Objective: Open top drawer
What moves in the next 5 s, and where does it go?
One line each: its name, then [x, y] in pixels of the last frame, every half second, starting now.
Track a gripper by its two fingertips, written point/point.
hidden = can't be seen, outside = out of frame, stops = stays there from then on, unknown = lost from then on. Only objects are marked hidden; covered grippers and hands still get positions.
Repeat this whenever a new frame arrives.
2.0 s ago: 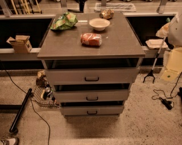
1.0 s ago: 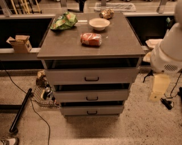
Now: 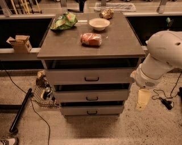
gray drawer with black handle: [92, 71] [92, 71] [92, 71] [92, 71] [92, 71] [92, 71] [92, 71] [92, 72] [92, 75] [92, 77] [92, 77]
robot gripper with yellow fingers: [131, 75]/[139, 109] [119, 70]/[128, 102] [115, 68]/[124, 98] [114, 66]/[121, 95] [114, 65]/[119, 92] [115, 65]/[117, 90] [115, 66]/[116, 91] [115, 72]/[116, 87] [114, 76]/[115, 85] [114, 78]/[115, 85] [114, 78]/[115, 85]

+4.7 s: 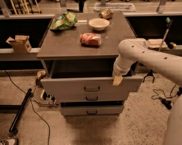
gray drawer with black handle: [92, 77] [92, 77] [92, 76] [92, 75] [92, 75] [92, 76] [92, 79] [92, 84] [92, 86] stops
robot gripper with yellow fingers: [114, 78]/[115, 85] [114, 78]/[115, 84] [113, 76]/[114, 86] [113, 72]/[115, 90] [113, 71]/[115, 96] [113, 74]/[115, 98] [113, 82]/[115, 97] [114, 90]/[116, 97] [115, 93]/[117, 99] [114, 93]/[116, 99] [114, 86]/[118, 102]

